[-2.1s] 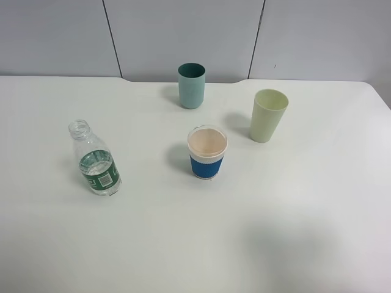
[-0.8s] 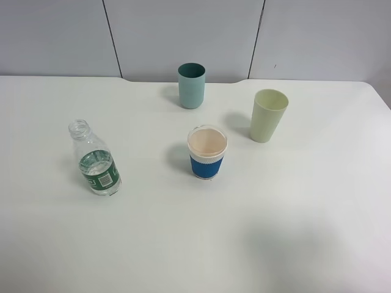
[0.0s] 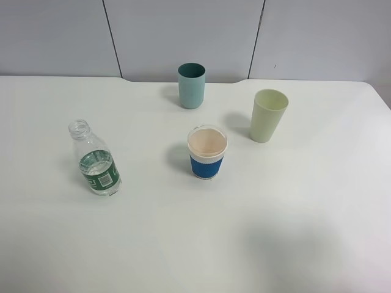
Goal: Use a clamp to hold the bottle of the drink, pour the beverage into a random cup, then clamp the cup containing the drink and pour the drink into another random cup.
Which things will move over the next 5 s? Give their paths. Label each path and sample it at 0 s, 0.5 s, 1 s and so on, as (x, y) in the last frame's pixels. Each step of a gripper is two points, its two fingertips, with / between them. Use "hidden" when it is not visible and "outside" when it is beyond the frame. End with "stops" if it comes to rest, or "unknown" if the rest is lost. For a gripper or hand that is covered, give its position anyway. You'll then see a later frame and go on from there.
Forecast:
black two-finger gripper: outside outside outside outside outside (45, 200)/(3, 160) (65, 200)/(21, 161) (86, 191)/(43, 154) (97, 186)/(54, 154) (104, 179)/(60, 153) (113, 181)/(67, 156)

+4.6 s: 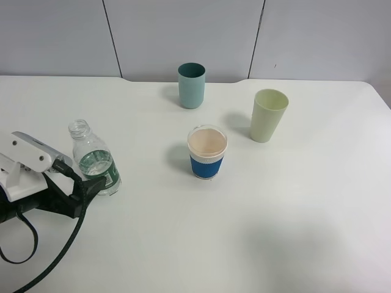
clear plastic bottle with green label: (96, 161) (96, 161) (96, 161) (97, 161) (95, 157) (87, 147) (56, 131) (45, 124) (69, 114) (101, 112) (125, 114)
black two-finger gripper: (106, 178)/(61, 153) (115, 182)/(69, 157) (123, 184)/(77, 159) (121, 176)/(85, 158) (109, 168)/(85, 156) (100, 160)/(76, 148) (77, 143)/(52, 131) (66, 132)/(40, 124) (84, 119)/(59, 114) (114, 124)/(89, 111) (133, 129)/(111, 107)

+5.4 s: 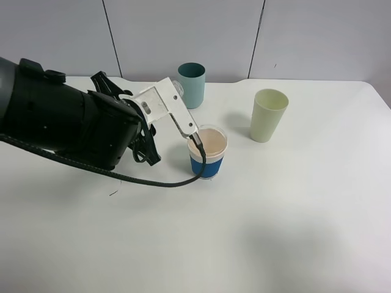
clear plastic bottle with green label: (140, 116) (145, 118) (159, 119) (160, 114) (159, 107) (159, 102) (158, 98) (158, 94) (158, 90) (158, 84) (159, 78)
black two-finger gripper: (142, 132)/(125, 105) (143, 136)/(133, 104) (153, 135)/(148, 103) (153, 129)/(152, 98) (150, 121)/(153, 90) (148, 115)/(155, 84) (146, 110)/(156, 80) (145, 105)/(157, 75) (144, 100)/(157, 71) (143, 94)/(156, 65) (144, 88)/(158, 59)

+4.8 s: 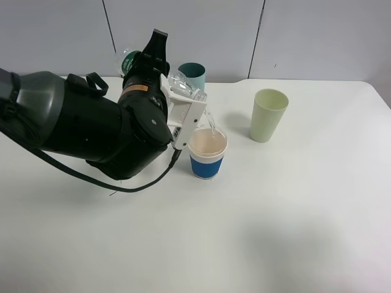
clear plastic bottle with green label: (159, 79) (159, 76) (160, 73) (161, 72) (161, 71) (162, 70) (166, 68) (173, 63) (177, 62) (160, 66) (121, 80)
black two-finger gripper: (144, 89)/(158, 60) (145, 85)/(159, 57) (145, 82)/(159, 54) (146, 81)/(161, 53) (146, 79)/(162, 52) (146, 76)/(165, 50) (149, 72)/(170, 48) (156, 67)/(178, 43) (159, 66)/(178, 40) (150, 78)/(151, 49) (123, 96)/(103, 73)

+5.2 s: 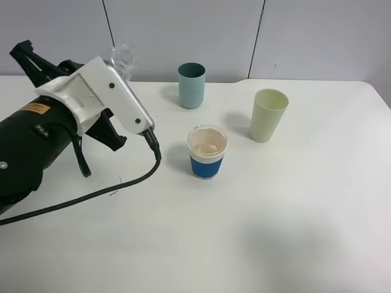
clear plastic bottle with green label: (101, 86) (94, 104) (87, 122) (101, 141) (94, 145) (84, 146) (91, 152) (96, 155) (93, 156) stops
black two-finger gripper: (111, 105)/(81, 84) (109, 121)/(79, 104) (106, 137)/(77, 125) (121, 155)/(91, 142) (111, 157)/(83, 148) (101, 155)/(74, 150) (107, 161)/(80, 155) (111, 165)/(85, 158) (119, 166)/(77, 156) (127, 165)/(67, 151) (123, 163)/(63, 149)

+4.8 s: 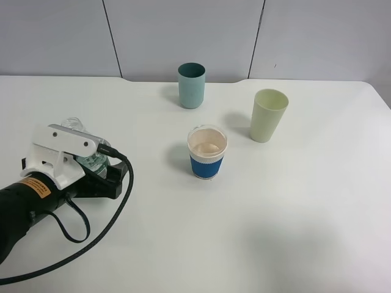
black two-finger gripper: (127, 162)/(66, 148) (114, 166)/(56, 150) (102, 169)/(46, 152) (93, 165)/(38, 147) (97, 132)/(40, 114) (95, 75)/(23, 53) outside outside outside outside outside

